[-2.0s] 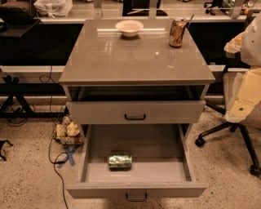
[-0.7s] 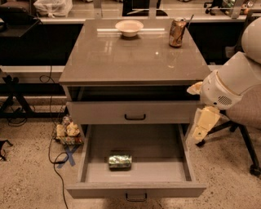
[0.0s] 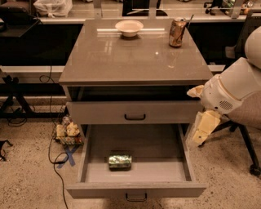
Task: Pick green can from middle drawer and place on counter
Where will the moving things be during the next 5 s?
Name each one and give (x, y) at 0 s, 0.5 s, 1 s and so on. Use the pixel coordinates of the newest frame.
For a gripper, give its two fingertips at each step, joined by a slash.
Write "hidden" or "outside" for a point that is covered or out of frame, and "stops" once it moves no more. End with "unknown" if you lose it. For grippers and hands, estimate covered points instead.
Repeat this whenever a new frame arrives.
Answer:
robot gripper: (188, 93)/(193, 145) (170, 113)/(171, 158) (156, 125)/(155, 166) (145, 136)/(143, 173) (144, 136)/(142, 173) (138, 133)/(137, 170) (132, 135)/(132, 171) (127, 138)/(127, 174) (122, 142)/(120, 176) (118, 150)/(117, 171) (118, 154)/(117, 169)

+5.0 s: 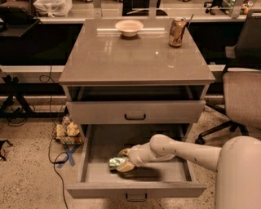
green can: (120, 163) (128, 158) (142, 151) (144, 148) (152, 139) (162, 128) (168, 112) (178, 76) (182, 49) (173, 42) (166, 43)
robot gripper: (118, 154)/(117, 169) (125, 150)/(125, 165) (139, 142)/(139, 159) (141, 140)/(141, 157) (149, 131)/(147, 149) (159, 119)/(157, 138) (165, 102)/(162, 122) (176, 65)/(170, 85) (182, 38)/(173, 58) (175, 33)/(166, 49) (168, 33)/(159, 48)

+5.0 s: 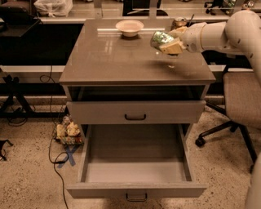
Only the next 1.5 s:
green can: (166, 43) (164, 46) (163, 50) (162, 52)
robot gripper: (168, 33)/(159, 48) (172, 33)/(159, 54) (176, 33)/(159, 61) (179, 33)/(159, 66)

